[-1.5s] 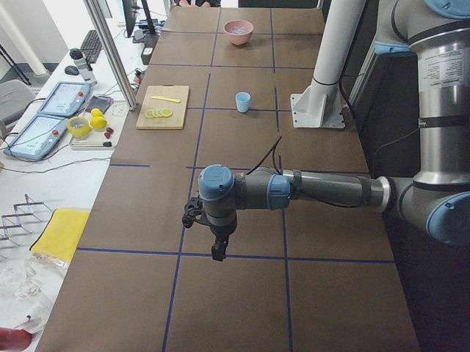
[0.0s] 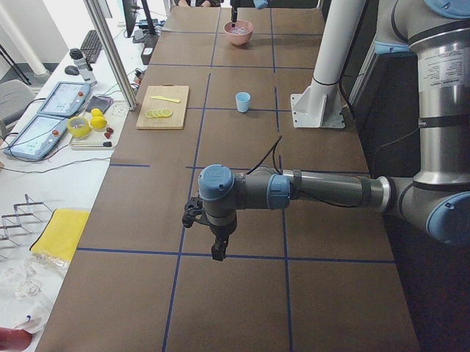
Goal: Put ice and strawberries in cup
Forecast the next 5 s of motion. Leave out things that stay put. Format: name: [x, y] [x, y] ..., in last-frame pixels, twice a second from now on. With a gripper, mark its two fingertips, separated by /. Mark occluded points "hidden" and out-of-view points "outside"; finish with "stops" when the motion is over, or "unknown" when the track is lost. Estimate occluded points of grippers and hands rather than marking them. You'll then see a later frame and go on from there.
first clear ice cube: [236, 30] [236, 30] [236, 30] [236, 30] [236, 30] [236, 30] [233, 25] [229, 21] [223, 27] [225, 42] [230, 61]
right black gripper (far arm): [234, 27]/[234, 25] [234, 29]/[234, 27] [234, 31]/[234, 29] [235, 31]/[235, 29] [236, 31]/[236, 29] [236, 31]/[236, 29] [233, 26]/[233, 24] [229, 22]/[229, 20] [223, 28]/[223, 26] [225, 43]/[225, 41] [230, 62]/[230, 60]

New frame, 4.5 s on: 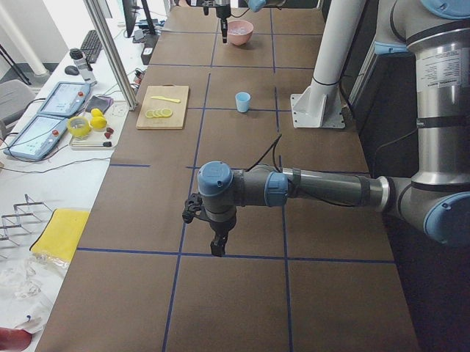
first clear ice cube: [225, 41] [230, 61] [236, 80] [239, 90] hidden hidden hidden hidden hidden hidden hidden
right black gripper (far arm): [225, 43]/[225, 40] [230, 62]/[230, 60] [236, 81]/[236, 79] [237, 90]/[238, 88] [235, 87]/[235, 84] [232, 84]/[233, 81] [228, 65]/[228, 63] [230, 44]/[230, 42] [232, 26]/[232, 23] [234, 25]/[234, 23] [236, 24]/[236, 22]

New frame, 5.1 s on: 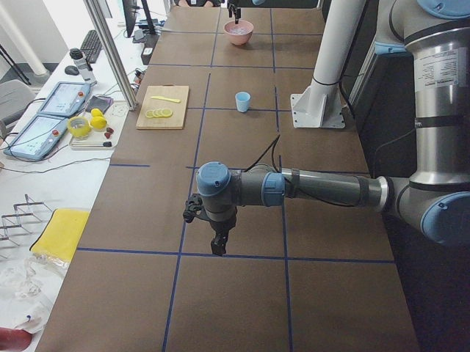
second clear ice cube: [240, 32] [240, 32] [240, 32] [240, 32] [240, 32] [240, 32] [238, 34] [233, 40] [228, 47] [234, 63] [239, 78]
right black gripper (far arm): [236, 24]/[236, 22] [236, 30]/[236, 28] [237, 32]/[237, 30] [239, 33]/[239, 31] [240, 34]/[240, 32] [240, 33]/[240, 31] [238, 36]/[238, 33] [233, 42]/[233, 40] [228, 49]/[228, 46] [234, 65]/[234, 62] [240, 81]/[240, 78]

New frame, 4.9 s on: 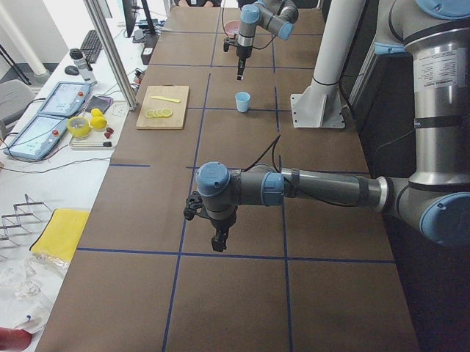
right black gripper (far arm): [239, 80]/[239, 77] [241, 85]/[241, 83] [242, 91]/[242, 88] [241, 85]/[241, 82] [238, 66]/[238, 64] [236, 47]/[236, 45] [238, 27]/[238, 25] [242, 28]/[242, 25] stops

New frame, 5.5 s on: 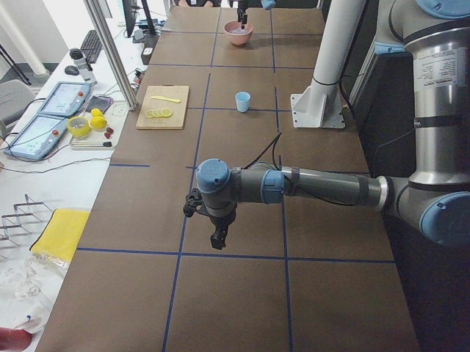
third clear ice cube: [243, 30] [243, 30] [243, 30] [242, 30] [239, 27] [236, 24] [229, 28] [227, 42] [229, 63] [236, 80] [239, 89]
right black gripper (far arm): [243, 30]/[243, 28] [243, 31]/[243, 28] [243, 31]/[243, 29] [242, 31]/[242, 29] [239, 28]/[239, 26] [236, 26]/[236, 24] [229, 30]/[229, 27] [227, 44]/[227, 41] [229, 65]/[229, 62] [236, 82]/[236, 79] [239, 91]/[239, 88]

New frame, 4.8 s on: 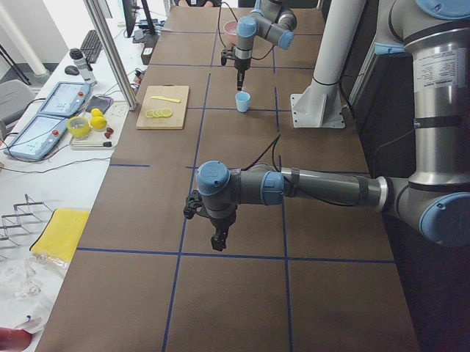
left black gripper (near arm): [214, 249]/[221, 251] [214, 249]/[221, 251] [214, 249]/[221, 251] [208, 244]/[216, 246] [201, 237]/[209, 239] [192, 225]/[199, 228] [192, 215]/[198, 217] [207, 205]/[213, 207] [216, 205]/[222, 206] [225, 205]/[230, 206] [233, 205]/[239, 205]
right black gripper (far arm): [239, 91]/[239, 88] [239, 92]/[239, 89] [238, 92]/[238, 89] [229, 71]/[229, 69] [217, 45]/[217, 43] outside outside outside outside outside outside

